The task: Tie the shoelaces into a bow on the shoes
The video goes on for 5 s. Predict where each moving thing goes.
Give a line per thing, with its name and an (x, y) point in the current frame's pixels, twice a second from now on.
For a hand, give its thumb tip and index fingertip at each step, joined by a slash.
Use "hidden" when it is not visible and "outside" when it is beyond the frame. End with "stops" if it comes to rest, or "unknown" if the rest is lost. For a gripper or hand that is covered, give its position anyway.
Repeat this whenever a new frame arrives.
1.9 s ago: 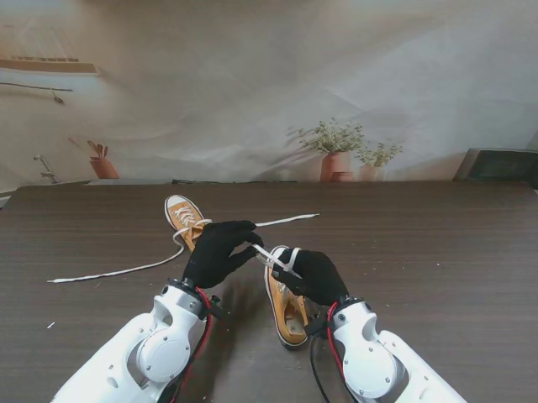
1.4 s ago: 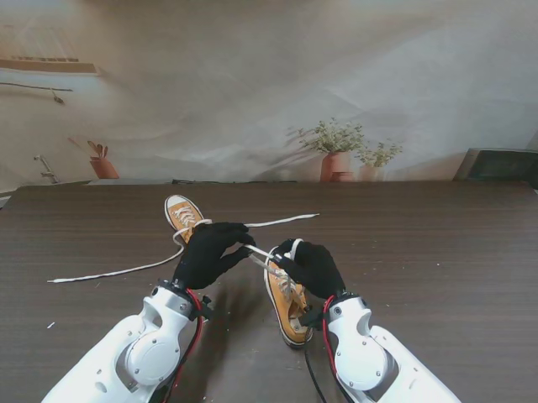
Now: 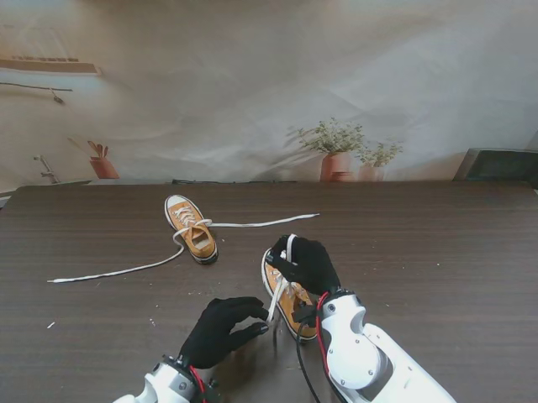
left black-gloved robot hand: (267, 328)/(269, 317) (257, 345)/(258, 317) (221, 322)/(221, 300) (215, 291)/(216, 275) (239, 274)/(238, 257) (262, 281)/(258, 260) (264, 285)/(260, 265) (266, 289)/(262, 270) (265, 290)/(262, 273) (256, 287)/(259, 274) (248, 285)/(256, 275)
right black-gloved robot hand: (267, 259)/(272, 252) (260, 260)/(265, 254) (259, 261)/(264, 255) (257, 263)/(261, 256) (253, 265)/(258, 258) (252, 265)/(257, 258) (252, 267)/(257, 260) (253, 269)/(257, 262) (255, 270)/(258, 264) (260, 271)/(263, 265) (265, 271)/(268, 265)

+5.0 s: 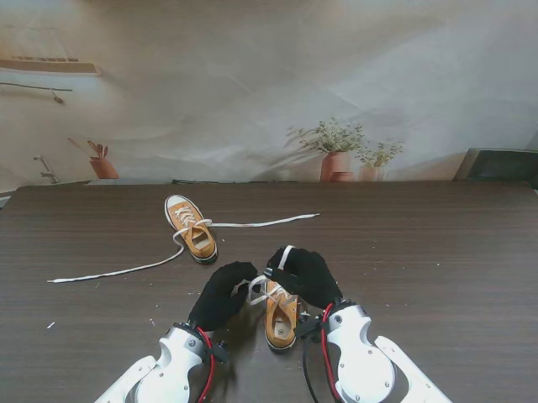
left black-gloved robot hand: (248, 285)/(256, 275) (256, 290)/(261, 278) (265, 296)/(266, 282) (271, 302)/(271, 286) (270, 308)/(276, 293) (268, 314)/(279, 298) (264, 314)/(272, 287) (252, 301)/(257, 269) (249, 281)/(253, 260) (258, 271)/(262, 267) (256, 268)/(259, 267)
right black-gloved robot hand: (265, 271)/(268, 265) (268, 271)/(271, 265) (271, 271)/(275, 265) (274, 271)/(277, 265) (270, 274)/(274, 267) (267, 276)/(271, 269) (265, 278)/(269, 271) (266, 281)/(269, 274) (270, 284)/(273, 277) (272, 286)/(276, 279) (274, 287)/(278, 280)

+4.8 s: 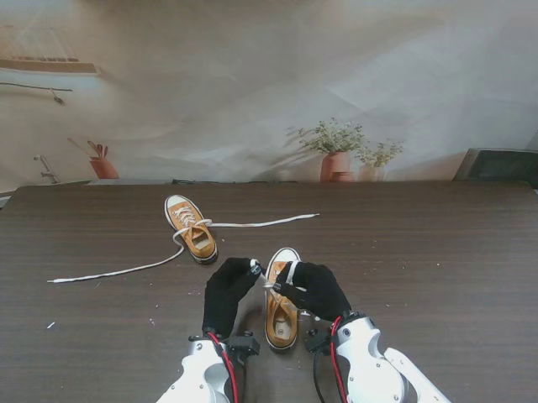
white shoelace: (277, 282) (276, 282) (272, 284) (278, 293) (282, 300) stops
left black-gloved robot hand: (258, 268)/(263, 269) (251, 267)/(251, 263) (239, 268)/(236, 264) (237, 275)/(236, 265) (240, 288)/(241, 273) (253, 316)/(261, 295) (267, 316)/(274, 303) (270, 314)/(273, 305) (266, 311)/(268, 304) (262, 308)/(265, 302) (260, 309)/(263, 301)
right black-gloved robot hand: (274, 286)/(277, 280) (275, 287)/(278, 280) (282, 280)/(279, 288) (283, 282)/(284, 293) (282, 284)/(287, 297) (279, 285)/(284, 299) (278, 285)/(284, 300) (277, 285)/(276, 292) (280, 292)/(279, 288) (285, 296)/(279, 286) (289, 303)/(278, 288)

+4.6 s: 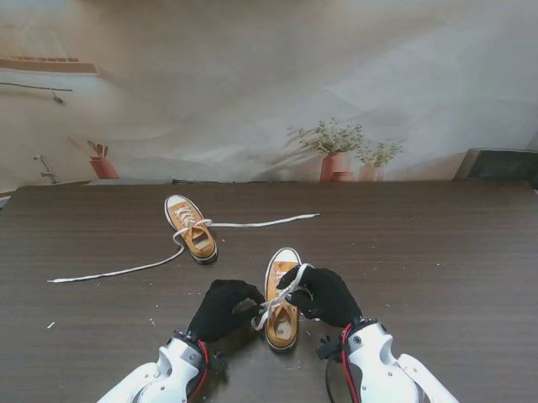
left black-gloved robot hand: (261, 308)/(264, 301) (260, 309)/(262, 301) (256, 308)/(258, 301) (253, 308)/(254, 301) (257, 307)/(257, 297) (247, 300)/(247, 291) (234, 291)/(232, 283) (223, 285)/(221, 278) (215, 284)/(212, 277) (211, 286)/(207, 278) (207, 286)/(203, 279)
right black-gloved robot hand: (287, 297)/(278, 286) (289, 305)/(277, 288) (291, 305)/(285, 296) (289, 304)/(284, 300) (288, 305)/(283, 302) (292, 305)/(288, 303) (297, 305)/(293, 304) (302, 306)/(297, 304) (307, 301)/(302, 300) (308, 298)/(302, 296) (310, 296)/(305, 294)

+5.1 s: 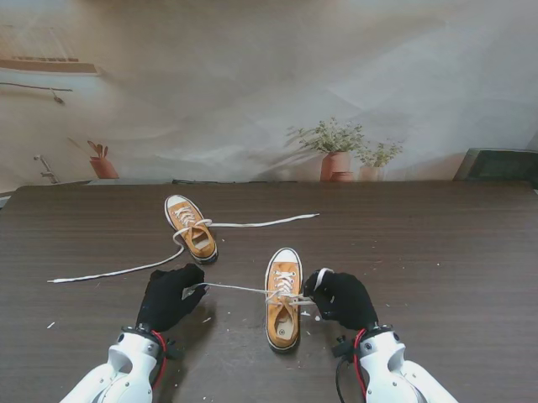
white shoelace: (275, 290) (275, 289) (274, 288) (270, 290) (265, 291) (260, 291) (261, 293) (262, 292) (266, 299) (268, 303) (272, 308)
left black-gloved robot hand: (206, 286)/(203, 280) (201, 286)/(199, 279) (193, 286)/(189, 279) (174, 286)/(171, 279) (153, 283)/(147, 275) (132, 279)/(125, 272) (132, 284)/(125, 276) (140, 277)/(131, 261) (152, 282)/(134, 256) (170, 296)/(158, 270) (188, 313)/(184, 287)
right black-gloved robot hand: (311, 296)/(305, 294) (314, 292)/(308, 291) (319, 291)/(313, 292) (325, 296)/(321, 301) (330, 299)/(325, 304) (335, 302)/(330, 306) (342, 305)/(337, 308) (340, 308)/(331, 299) (338, 315)/(330, 294) (337, 328)/(341, 315) (341, 319)/(346, 323)

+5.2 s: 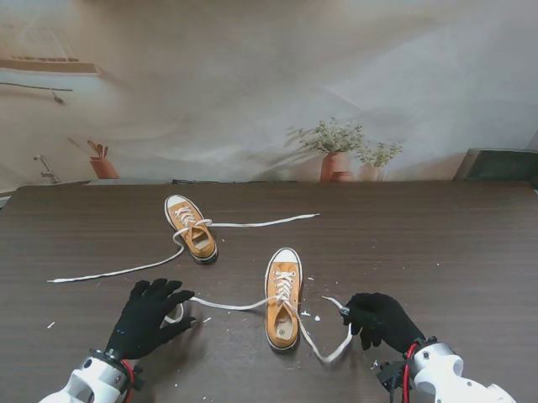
left black-gloved robot hand: (195, 321)/(193, 294) (202, 328)/(202, 300) (203, 333)/(202, 304) (204, 336)/(204, 307) (206, 337)/(206, 309) (209, 338)/(208, 310) stops
right black-gloved robot hand: (344, 311)/(346, 323) (329, 317)/(326, 302) (312, 323)/(309, 298) (301, 327)/(301, 302) (305, 319)/(309, 304) (311, 314)/(316, 305) (303, 321)/(306, 303) (298, 316)/(300, 300) (298, 311)/(300, 298) stops

